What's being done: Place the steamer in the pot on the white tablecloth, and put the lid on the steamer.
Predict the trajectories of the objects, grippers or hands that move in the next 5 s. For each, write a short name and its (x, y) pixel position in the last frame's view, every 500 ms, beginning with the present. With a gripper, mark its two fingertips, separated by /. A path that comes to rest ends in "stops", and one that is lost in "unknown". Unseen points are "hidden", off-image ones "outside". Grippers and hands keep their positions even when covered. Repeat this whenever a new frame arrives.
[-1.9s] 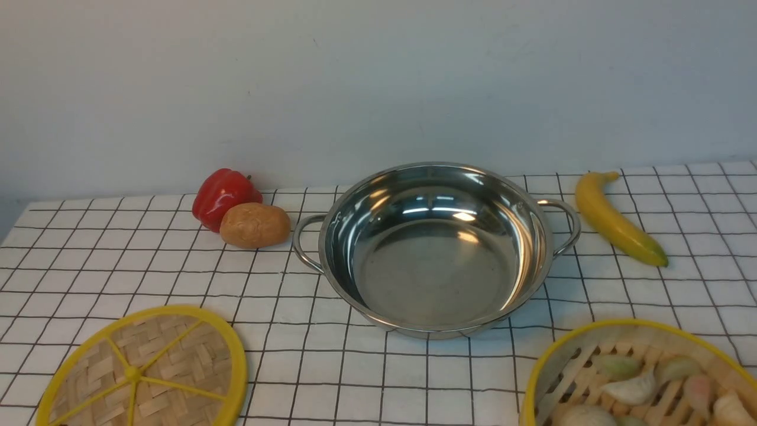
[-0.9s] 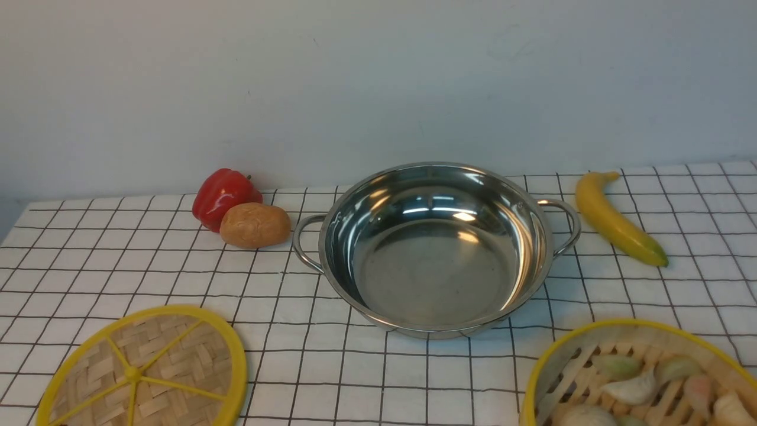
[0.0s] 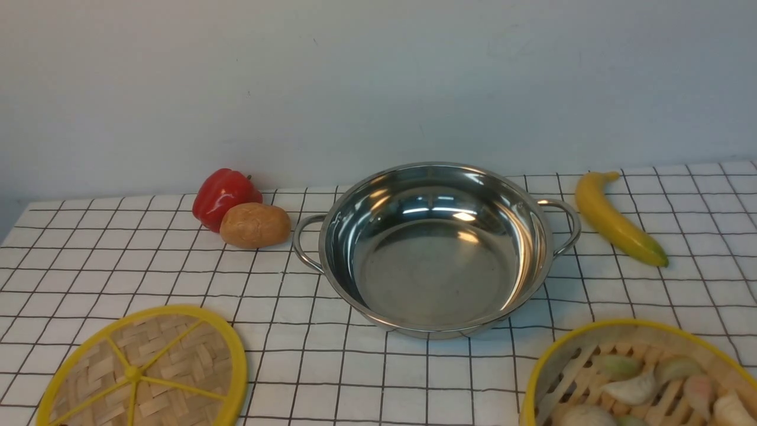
robot's right gripper: outside outside outside (744, 354)/outside (710, 342)/(728, 328) (681, 315)/(691, 297) (645, 339)/(649, 319) (643, 332)/(645, 315) (642, 334)/(644, 318) (635, 338)/(637, 322) (640, 335)/(640, 328)

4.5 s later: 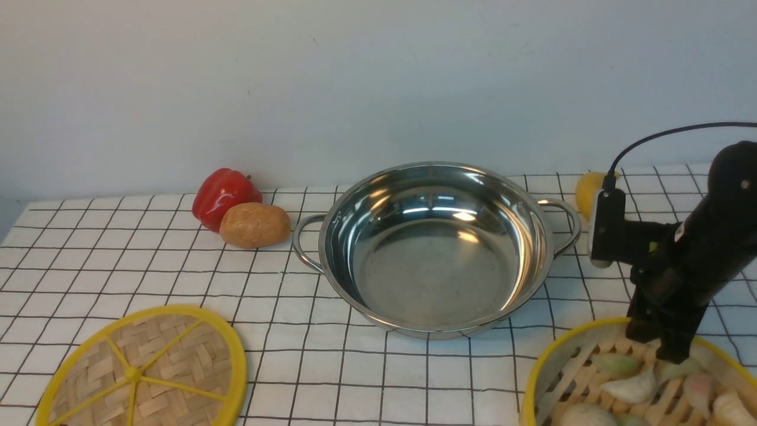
yellow-rimmed bamboo steamer: (651, 407) (648, 402) (634, 386) (630, 379) (595, 381) (559, 351) (526, 319) (498, 284) (472, 248) (446, 212) (448, 220)
robot's right gripper: (635, 338)/(637, 322) (640, 335)/(640, 328) (631, 313)/(631, 306) (629, 304)/(629, 297) (592, 304)/(592, 297) (553, 247)/(554, 240) (550, 220)/(552, 213) (500, 193)/(503, 186) (491, 144)/(493, 136) (468, 117)/(471, 110) (465, 155)/(467, 149)

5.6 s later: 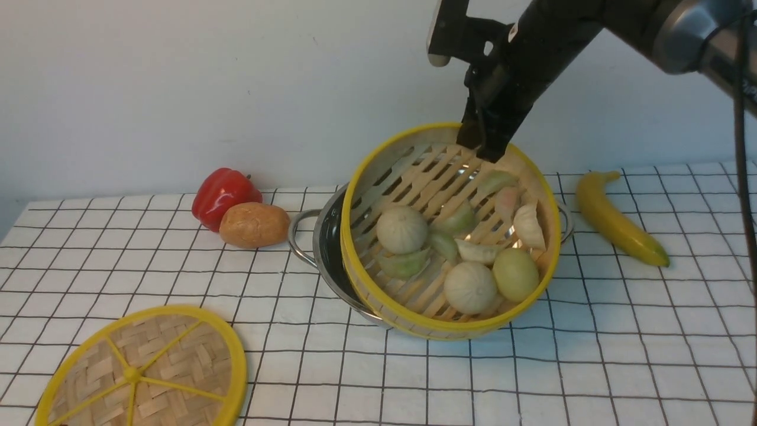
yellow-rimmed bamboo steamer: (451, 231) (457, 221) (461, 207) (461, 205) (448, 200) (437, 205) (434, 218) (435, 225) (444, 226) (441, 240) (441, 239)
robot's right gripper: (463, 141)/(465, 134) (480, 125)/(483, 118) (484, 109)/(487, 101) (484, 109)/(487, 101) (470, 99)/(472, 92) (455, 115)/(457, 108) (451, 131)/(453, 125) (453, 142)/(455, 136) (462, 147)/(464, 140) (458, 164)/(460, 158) (458, 163)/(460, 157)

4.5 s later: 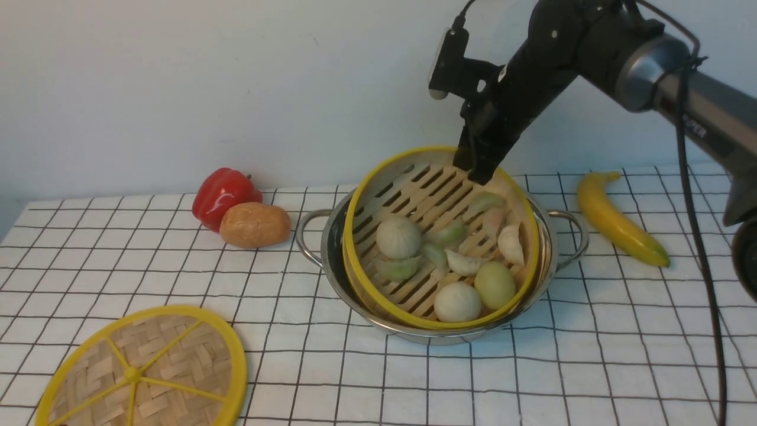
robot's right gripper: (458, 164)/(460, 158) (458, 163)/(460, 157) (456, 161)/(459, 155) (454, 175)/(456, 170) (455, 175)/(456, 170) (449, 175)/(458, 153) (523, 19)/(536, 1) outside outside outside outside

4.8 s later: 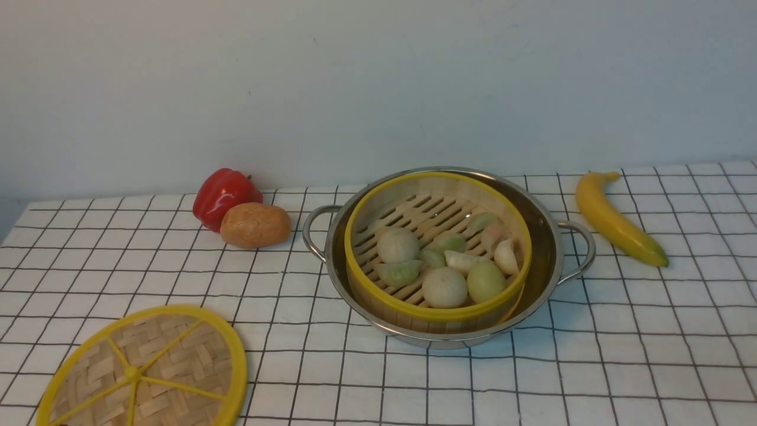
yellow-rimmed woven lid: (140, 382) (140, 382) (140, 382) (140, 382) (140, 382) (140, 382) (140, 382) (140, 382) (142, 382) (195, 346) (283, 286)
robot's left gripper: outside outside outside outside/(39, 391) outside outside/(61, 378) (18, 387)/(57, 391) (114, 377)/(147, 383) (128, 371)/(153, 375) (134, 371)/(143, 373) (147, 219)/(155, 224)

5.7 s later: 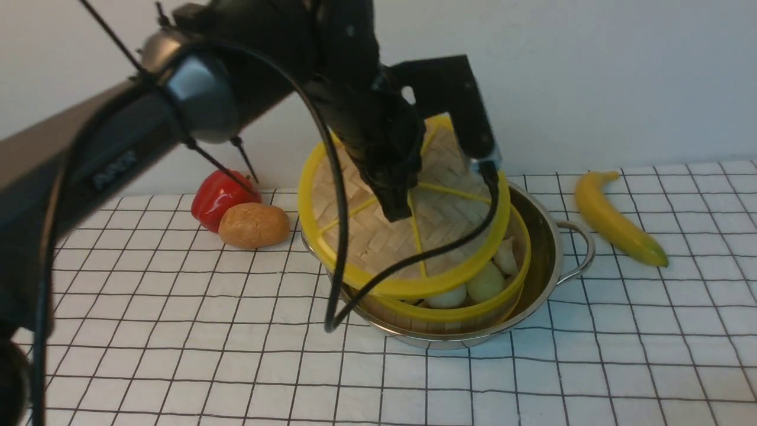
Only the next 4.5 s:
yellow-rimmed woven lid: (405, 202) (421, 211) (437, 225) (439, 236) stops
robot's left gripper: (404, 172)/(406, 181) (433, 175)/(434, 184) (440, 201)/(441, 210) (445, 205)/(447, 214) (430, 198)/(432, 207) (442, 198)/(443, 207) (445, 196)/(446, 204) (445, 199)/(446, 208) (441, 201)/(442, 202) (448, 192)/(448, 193)

